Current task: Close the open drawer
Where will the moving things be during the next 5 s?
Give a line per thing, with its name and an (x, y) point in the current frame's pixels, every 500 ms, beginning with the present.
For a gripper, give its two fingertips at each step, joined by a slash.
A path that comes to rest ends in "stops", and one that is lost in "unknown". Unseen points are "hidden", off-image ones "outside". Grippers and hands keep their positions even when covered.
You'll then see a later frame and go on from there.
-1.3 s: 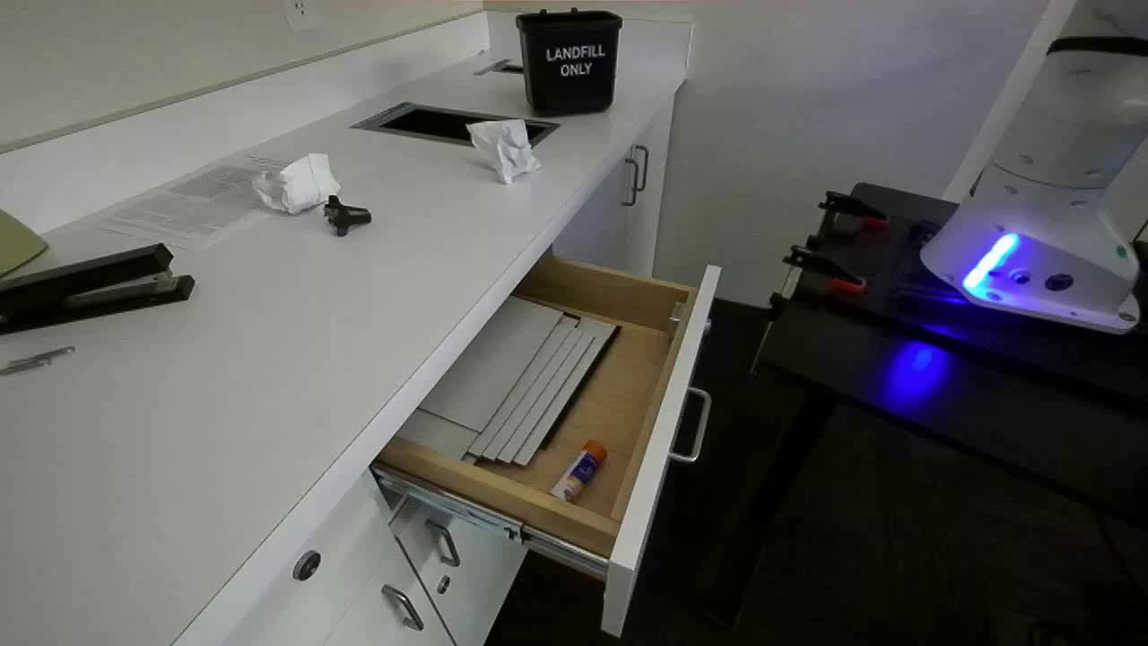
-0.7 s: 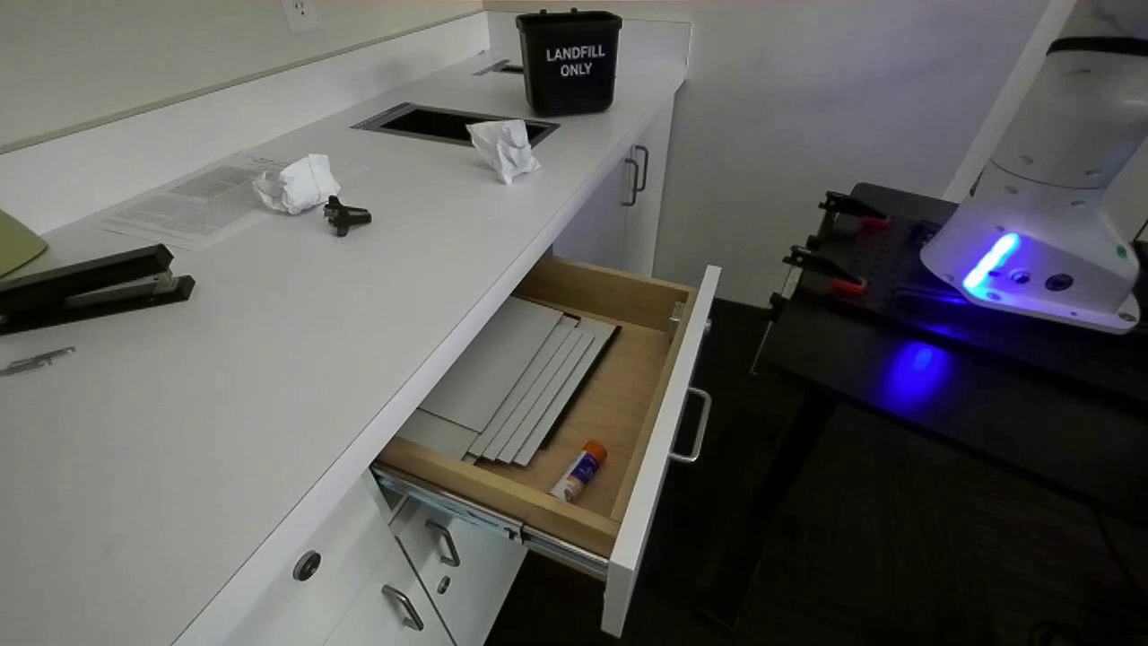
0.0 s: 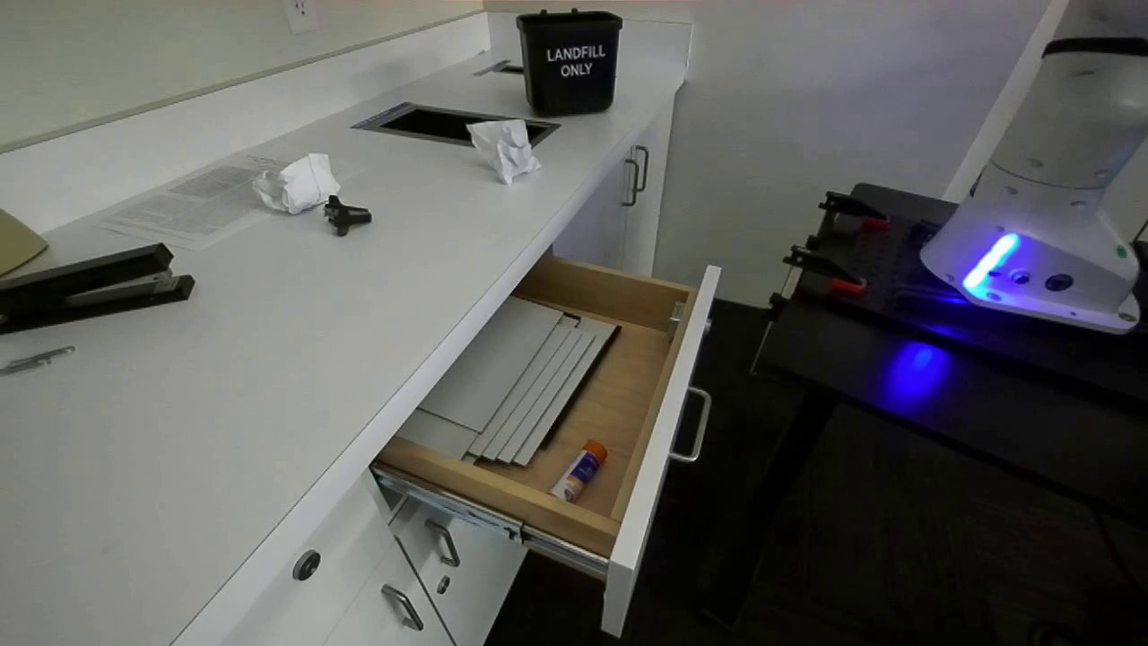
white-fronted wooden drawer: (567, 416) (567, 416) (567, 416) (567, 416) (567, 416) (567, 416) (567, 416) (567, 416) (567, 416) (561, 413) (543, 407)
glue stick with orange cap: (579, 470) (579, 470) (579, 470) (579, 470) (579, 470) (579, 470) (579, 470) (579, 470) (579, 470) (573, 467) (549, 458)
stack of gray panels: (504, 382) (504, 382) (504, 382) (504, 382) (504, 382) (504, 382) (504, 382) (504, 382) (504, 382) (499, 379) (481, 371)
gripper: outside (812, 37)/(827, 87) (810, 50)/(829, 102) (765, 107)/(804, 179) (721, 226)/(788, 302) (721, 226)/(789, 302) (739, 277)/(794, 335) (736, 354)/(750, 368) (727, 443)/(728, 444) (677, 454)/(678, 455) (650, 427)/(650, 427)

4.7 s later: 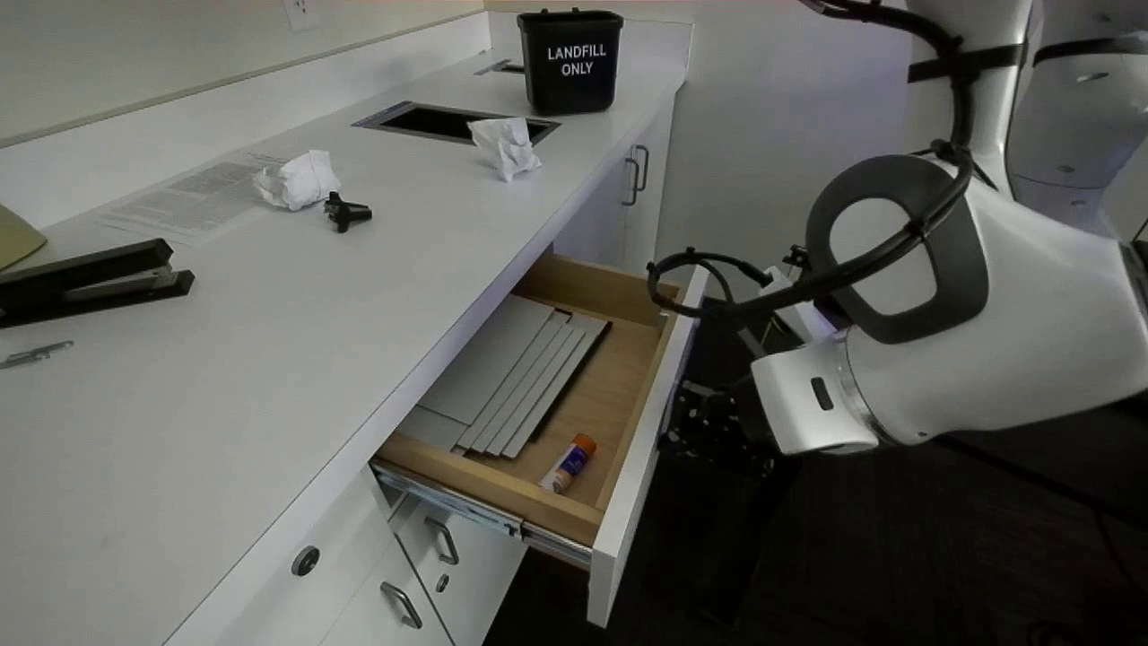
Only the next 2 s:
white-fronted wooden drawer: (556, 411) (525, 400) (489, 387) (466, 379) (456, 377)
glue stick with orange cap: (569, 465) (519, 448) (472, 432) hidden hidden
stack of gray panels: (495, 377) (459, 364) (425, 352) hidden hidden
gripper: (666, 448)/(667, 449) (630, 406)/(630, 407) (568, 340)/(568, 340) (537, 313)/(537, 314) (624, 348)/(624, 348)

